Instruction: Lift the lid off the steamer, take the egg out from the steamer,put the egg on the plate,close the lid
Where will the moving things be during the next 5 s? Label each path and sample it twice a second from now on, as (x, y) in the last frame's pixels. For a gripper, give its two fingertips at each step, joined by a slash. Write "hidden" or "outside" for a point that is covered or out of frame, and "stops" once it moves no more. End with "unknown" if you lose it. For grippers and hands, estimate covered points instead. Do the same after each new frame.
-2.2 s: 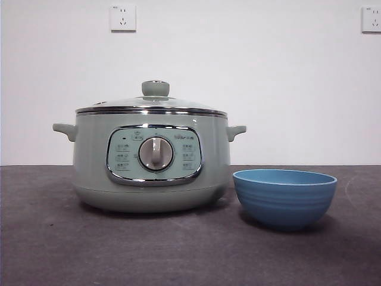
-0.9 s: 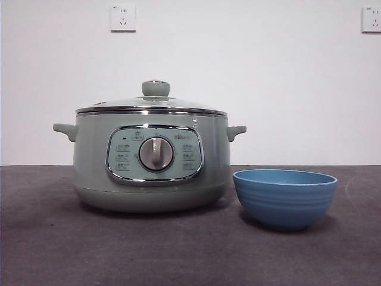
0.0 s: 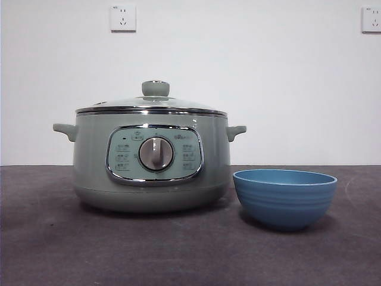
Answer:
glass lid with green knob: (152, 102) (152, 102) (152, 102) (152, 102) (152, 102) (152, 102) (152, 102) (151, 99) (131, 52) hidden hidden
left gripper: outside outside outside (138, 63)/(174, 46) (141, 85)/(178, 80) (142, 94)/(175, 91) (143, 95)/(170, 94) (142, 91)/(169, 90) (122, 44)/(146, 42) outside outside
right gripper: outside outside outside outside outside outside outside outside outside (223, 0)/(251, 27) (177, 15)/(216, 47)

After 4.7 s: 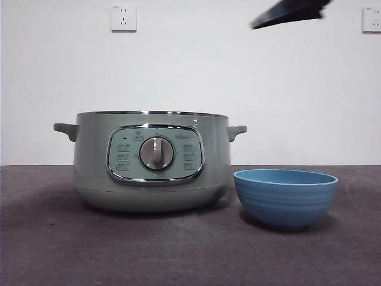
brown egg: hidden hidden hidden hidden hidden (197, 34) (265, 73) (283, 170) hidden hidden hidden
right gripper: (223, 0)/(251, 27) (149, 26)/(195, 60) (124, 119)/(169, 130) (126, 147)/(169, 154) (135, 160)/(163, 165) (172, 56)/(200, 64) (245, 81)/(279, 79) (261, 180)/(294, 176) (254, 188)/(290, 189) (242, 115)/(284, 122) outside

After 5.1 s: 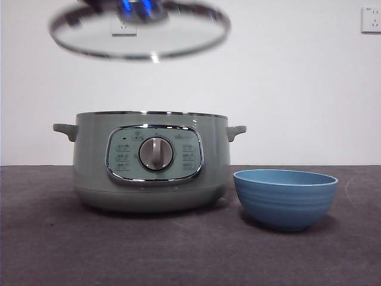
glass lid with green knob: (140, 29) (159, 80) (159, 100) (149, 100) (148, 100) (154, 102) stops
left gripper: (128, 15)/(156, 14) (149, 67)/(178, 64) (151, 90)/(179, 89) (141, 92)/(168, 92) (140, 93)/(168, 92) (146, 95)/(174, 95) (141, 85)/(173, 81) (132, 62)/(171, 53) outside outside outside

